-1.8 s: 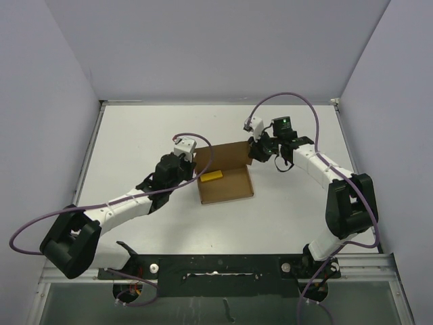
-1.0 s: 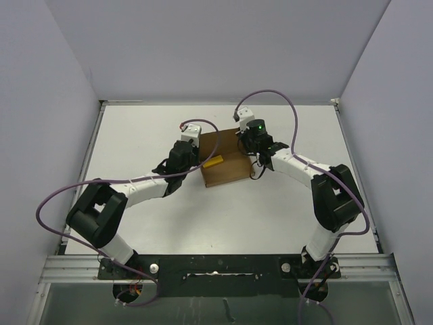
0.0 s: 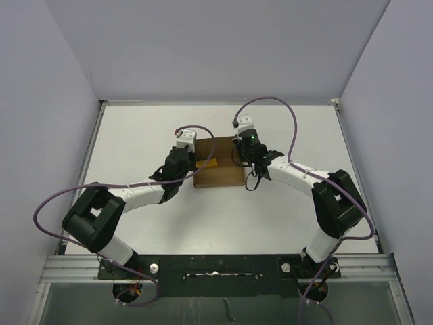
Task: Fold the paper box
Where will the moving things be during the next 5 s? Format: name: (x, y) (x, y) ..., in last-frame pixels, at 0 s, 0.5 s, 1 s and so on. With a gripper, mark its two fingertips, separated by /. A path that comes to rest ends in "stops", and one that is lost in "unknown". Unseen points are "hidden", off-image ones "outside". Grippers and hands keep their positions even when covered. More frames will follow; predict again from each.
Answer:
brown cardboard box: (219, 162) (214, 156) (214, 157) (214, 159) (215, 163) (216, 165) (217, 167) (213, 171) (209, 172) (208, 172) (208, 175)
yellow block: (207, 163) (202, 159) (200, 159) (200, 160) (201, 161) (201, 162) (202, 164) (197, 167) (194, 168) (194, 170) (195, 174)
robot's left gripper: (193, 153)/(195, 153) (187, 150)/(188, 150) (188, 151)/(189, 151) (188, 153)/(190, 153) (189, 156)/(190, 156) (190, 158)/(191, 158) (191, 162)/(194, 163) (187, 167)/(200, 172) (184, 171)/(198, 176) (184, 142)/(193, 142) (195, 157)/(201, 156)
robot's right gripper: (242, 149)/(243, 148) (233, 136)/(235, 135) (234, 139)/(235, 139) (234, 142)/(236, 142) (236, 150)/(237, 149) (236, 150)/(237, 150) (236, 151)/(237, 151) (231, 154)/(232, 154) (229, 154)/(231, 154) stops

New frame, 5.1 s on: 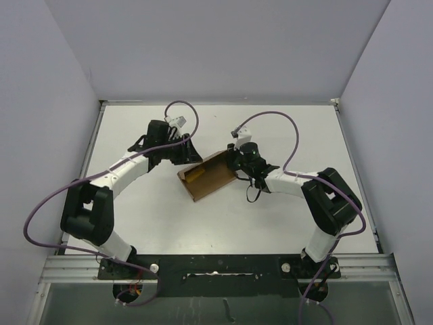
robot's left gripper: (195, 161)/(201, 160) (195, 166)/(202, 165) (196, 167)/(202, 166) (202, 177)/(205, 177) (202, 176)/(207, 175) (189, 196)/(195, 193) (189, 192)/(194, 187) (186, 188)/(190, 181) (190, 195)/(196, 187) (196, 195)/(201, 188) (197, 195)/(200, 192)
robot's right gripper: (226, 157)/(229, 156) (220, 161)/(232, 155) (237, 164)/(246, 153) (220, 159)/(221, 157) (223, 176)/(224, 175) (231, 167)/(232, 161) (236, 164)/(238, 158) (229, 156)/(233, 150) (228, 163)/(232, 159) (227, 166)/(231, 163) (229, 169)/(233, 165)

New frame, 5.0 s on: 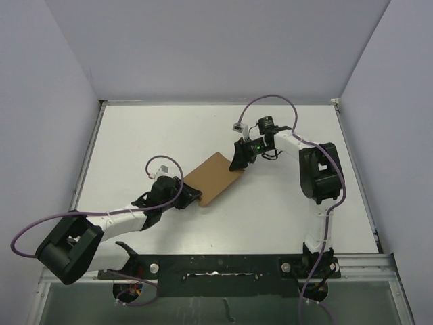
robot's left gripper: (197, 195)/(200, 192) (189, 203)/(197, 197) (197, 186)/(202, 184) (194, 196)/(198, 194) (181, 188)/(195, 184) (181, 198)/(194, 190) (184, 198)/(196, 187) (188, 198)/(200, 187) (192, 195)/(203, 184) (199, 190)/(203, 186) (199, 184)/(202, 180)
robot's right gripper: (229, 170)/(233, 166) (238, 167)/(244, 159) (221, 180)/(221, 178) (224, 187)/(224, 185) (242, 161)/(246, 154) (232, 169)/(237, 167) (236, 171)/(238, 171) (238, 170)/(239, 171) (239, 170)/(240, 171) (239, 170)/(241, 172) (256, 155)/(263, 154)

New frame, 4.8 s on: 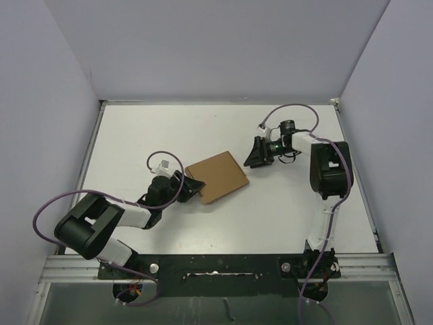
brown cardboard box: (217, 177) (221, 178) (229, 175) (227, 175) (234, 169) (242, 162) (248, 157) (240, 164) (238, 175) (237, 177) (236, 178)
robot's left gripper: (200, 187)/(203, 183) (201, 183)/(204, 178) (212, 181)/(214, 175) (213, 180)/(215, 173) (211, 180)/(213, 173) (207, 185)/(212, 164) (195, 172)/(209, 167) (185, 177)/(202, 177) (188, 185)/(202, 180) (191, 183)/(205, 177) (206, 181)/(221, 178)
robot's right gripper: (245, 165)/(251, 166) (257, 162)/(265, 148) (246, 192)/(247, 167) (238, 195)/(238, 172) (237, 181)/(237, 172) (242, 176)/(243, 168) (256, 163)/(260, 157) (248, 167)/(250, 165) (244, 174)/(251, 177) (267, 164)/(269, 163) (255, 180)/(255, 180)

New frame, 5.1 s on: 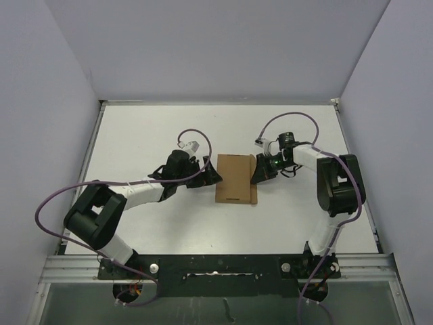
robot's right gripper: (251, 182)/(252, 182) (254, 177)/(255, 176) (256, 204)/(254, 191) (252, 207)/(249, 200) (250, 207)/(249, 202) (250, 205)/(249, 200) (250, 206)/(249, 201) (249, 208)/(247, 204) (248, 206)/(248, 205) stops

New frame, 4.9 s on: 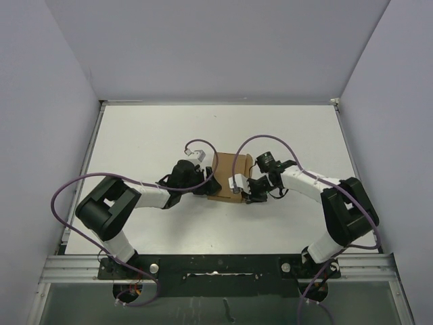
robot's left gripper: (209, 186)/(220, 187) (210, 186)/(221, 188) (210, 187)/(221, 188) (211, 186)/(222, 188) (211, 186)/(222, 188) (211, 186)/(222, 188) (211, 186)/(222, 188) (211, 186)/(222, 188) (213, 186)/(224, 189) (214, 184)/(225, 188) (205, 172)/(216, 175)
robot's right gripper: (246, 202)/(246, 201) (246, 203)/(246, 202) (246, 204)/(246, 203) (246, 204)/(246, 202) (246, 202)/(246, 201) (244, 201)/(244, 200) (247, 194)/(247, 192) (258, 189)/(259, 188) (251, 195)/(251, 194) (249, 198)/(249, 197) (263, 171)/(265, 168)

